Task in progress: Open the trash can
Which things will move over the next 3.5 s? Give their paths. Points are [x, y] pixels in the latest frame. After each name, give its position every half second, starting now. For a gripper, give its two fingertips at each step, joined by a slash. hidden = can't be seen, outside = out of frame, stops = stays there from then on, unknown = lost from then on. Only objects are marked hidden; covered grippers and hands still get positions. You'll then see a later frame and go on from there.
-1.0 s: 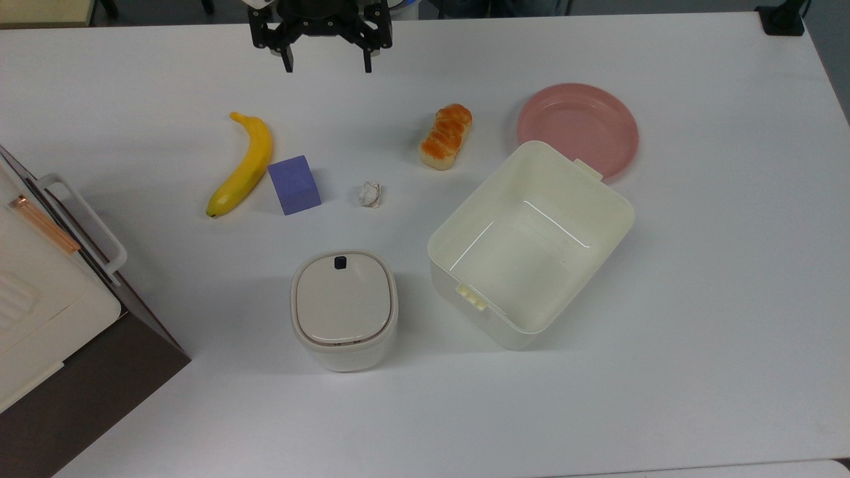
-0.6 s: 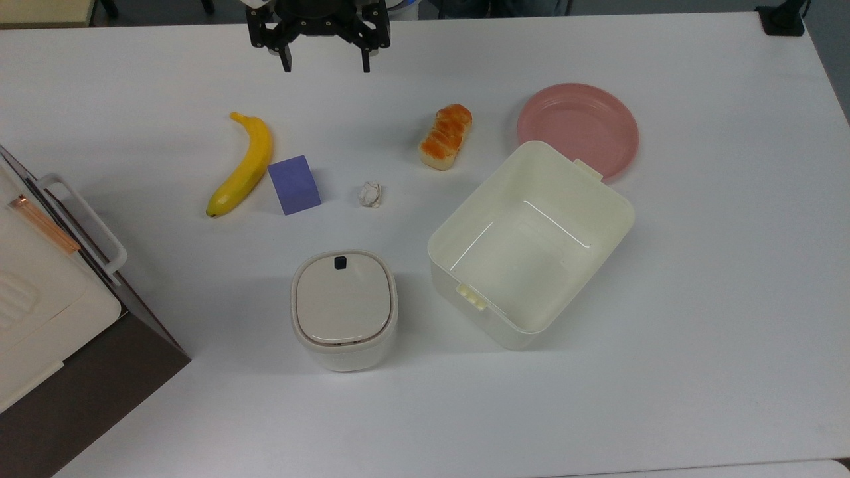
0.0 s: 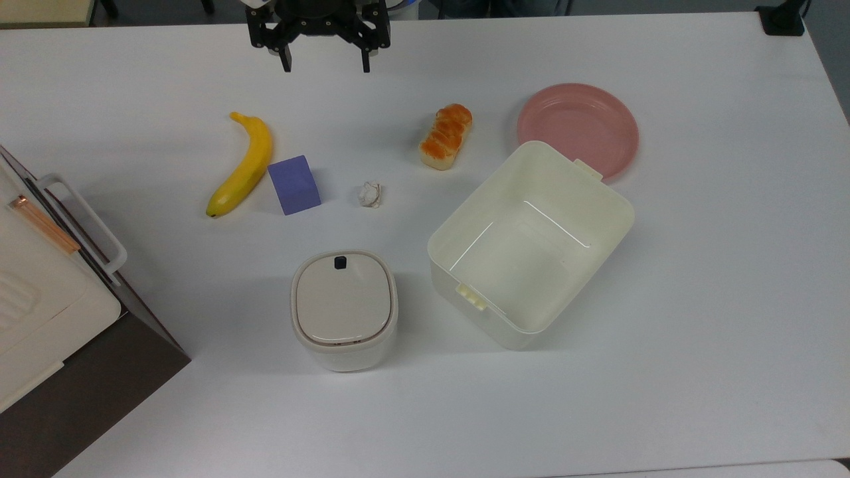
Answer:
gripper: [292, 68]/[363, 68] [293, 73]/[364, 72] [297, 106]/[360, 106] [329, 188]/[333, 188] [358, 261]/[359, 261] [363, 274]/[364, 274] [347, 241]/[349, 241] [319, 127]/[374, 128]

